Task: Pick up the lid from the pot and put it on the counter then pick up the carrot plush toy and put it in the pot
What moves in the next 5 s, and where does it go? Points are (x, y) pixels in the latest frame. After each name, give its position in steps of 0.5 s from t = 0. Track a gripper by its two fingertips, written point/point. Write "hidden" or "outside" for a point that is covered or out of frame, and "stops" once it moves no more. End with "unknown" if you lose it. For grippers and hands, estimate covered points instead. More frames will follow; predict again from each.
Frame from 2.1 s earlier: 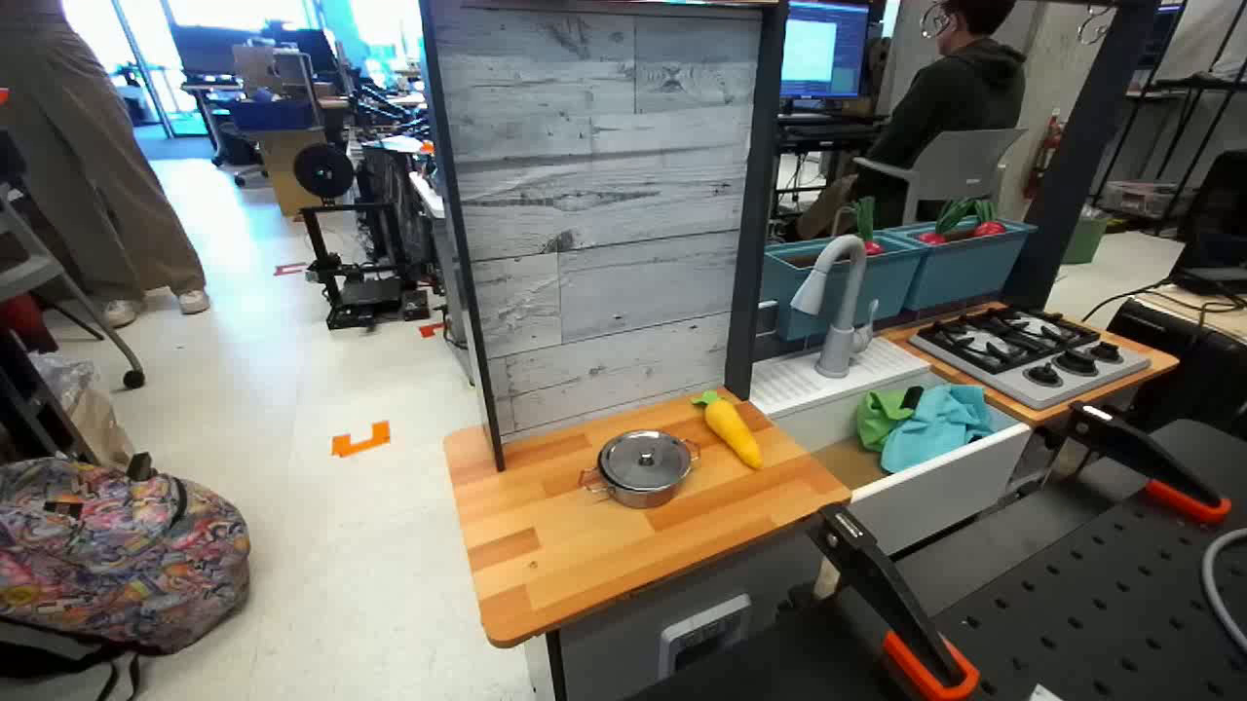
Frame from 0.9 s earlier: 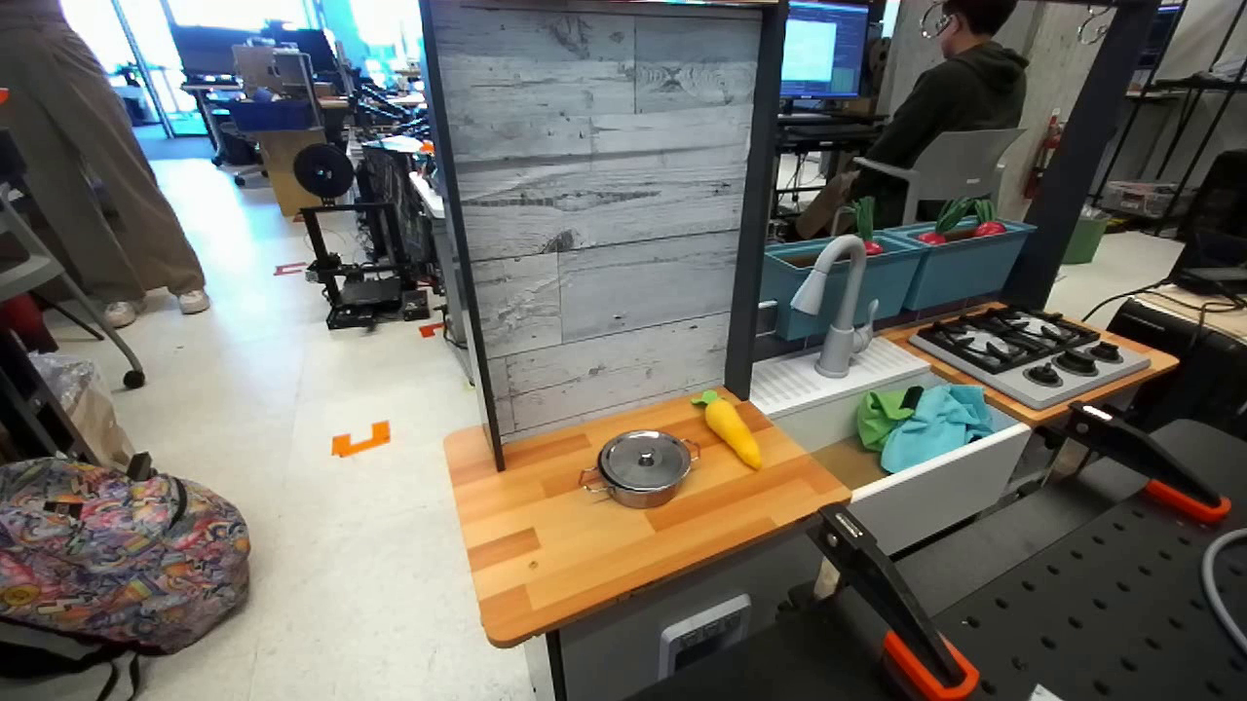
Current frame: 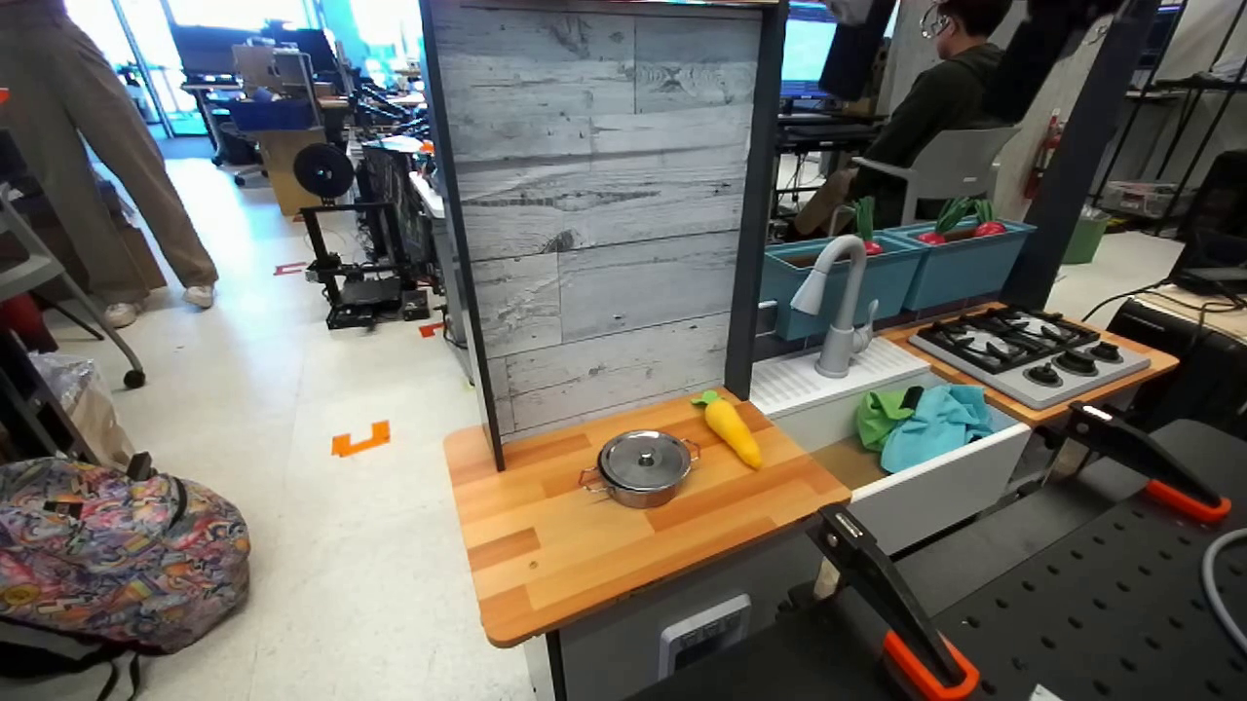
gripper: (994, 112)/(847, 96) (964, 267)/(845, 258) (954, 328)/(840, 324) (953, 328)/(840, 324) (953, 328)/(840, 324) (949, 320)/(835, 312) (863, 309)/(762, 297) (804, 395)/(714, 397) (737, 436)/(654, 444) (699, 427)/(621, 433) (669, 447)/(637, 450)

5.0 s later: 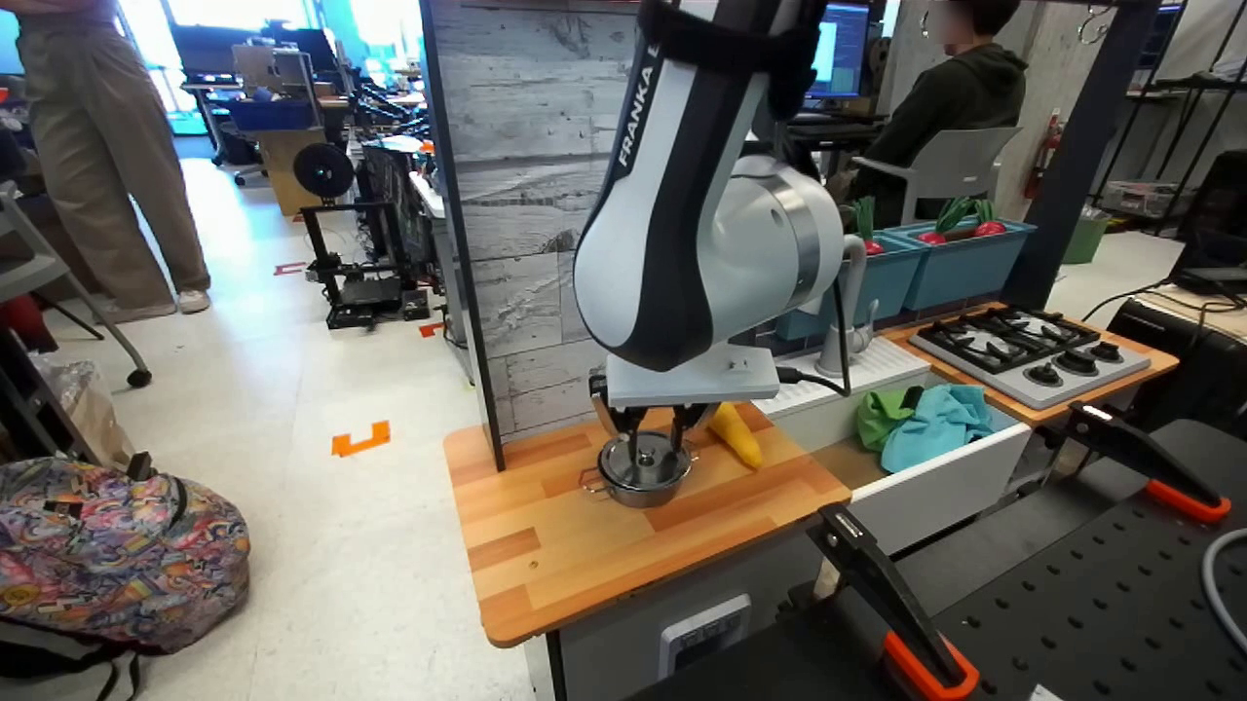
silver pot lid: (645, 460) (644, 459) (609, 463) (587, 500) (588, 541) stops
gripper: (669, 447)/(637, 450) (649, 448)/(648, 448) (612, 449)/(610, 449) (576, 480)/(574, 481) (593, 539)/(592, 540) (613, 523)/(576, 533) (620, 521)/(534, 551) (617, 460)/(525, 488) (716, 363)/(636, 379) (803, 362)/(732, 375) (804, 401)/(737, 414)

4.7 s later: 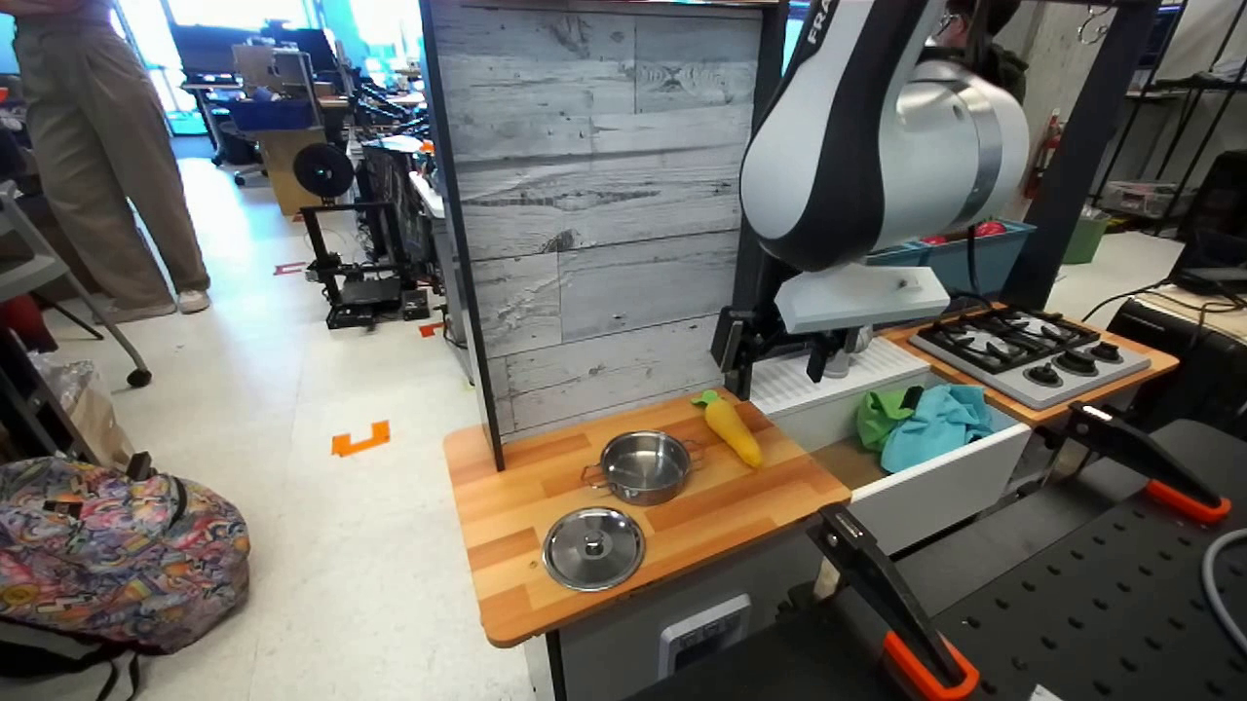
carrot plush toy: (729, 428) (729, 428) (732, 430) (709, 432) (698, 429) (692, 426) (685, 425) (676, 442) (666, 460) stops
gripper: (810, 378)/(739, 391) (797, 408)/(730, 421) (753, 424)/(713, 432) (699, 425)/(699, 425) (695, 414)/(695, 414) (690, 397)/(690, 397) (674, 413)/(674, 413) (658, 445)/(658, 445) (679, 464)/(645, 472) (686, 451)/(615, 469) (651, 426)/(575, 442)

